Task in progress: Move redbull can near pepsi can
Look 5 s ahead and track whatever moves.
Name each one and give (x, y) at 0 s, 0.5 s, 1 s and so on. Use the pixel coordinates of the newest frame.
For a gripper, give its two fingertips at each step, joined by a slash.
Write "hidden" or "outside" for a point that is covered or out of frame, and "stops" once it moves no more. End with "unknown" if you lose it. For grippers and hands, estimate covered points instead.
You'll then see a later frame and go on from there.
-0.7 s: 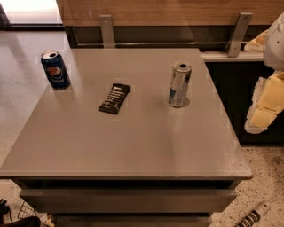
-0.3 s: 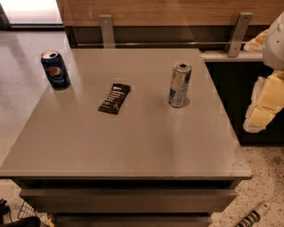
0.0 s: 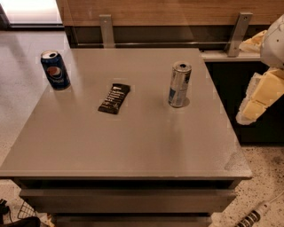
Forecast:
silver and blue Red Bull can: (180, 85) (180, 85) (180, 85) (180, 85) (180, 85) (180, 85) (179, 85) (178, 85) (177, 86) (174, 82) (150, 72)
white gripper with yellow fingers: (242, 120)/(241, 47) (220, 111)/(227, 52) (204, 106)/(214, 56) (192, 103)/(203, 58) (182, 105)/(192, 64) (178, 107)/(188, 64) (174, 102)/(184, 67) (170, 93)/(181, 72) (169, 90)/(179, 74) (166, 86)/(176, 70) (141, 75)/(152, 61)

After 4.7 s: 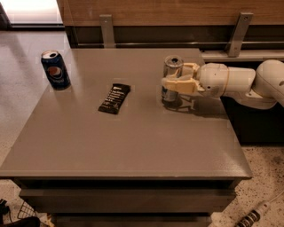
silver and blue Red Bull can: (172, 79) (139, 69) (107, 60) (85, 56) (83, 65) (87, 64) (91, 64) (92, 63) (88, 64) (83, 66) (80, 67)
white gripper with yellow fingers: (163, 82)/(174, 67) (130, 72)/(141, 58) (97, 61)/(107, 49) (75, 57)/(84, 46) (73, 67)/(82, 55) (77, 66)/(86, 54) (82, 65)/(90, 53) (83, 65)/(91, 52) (78, 66)/(87, 53) (74, 67)/(83, 53) (71, 68)/(80, 55)

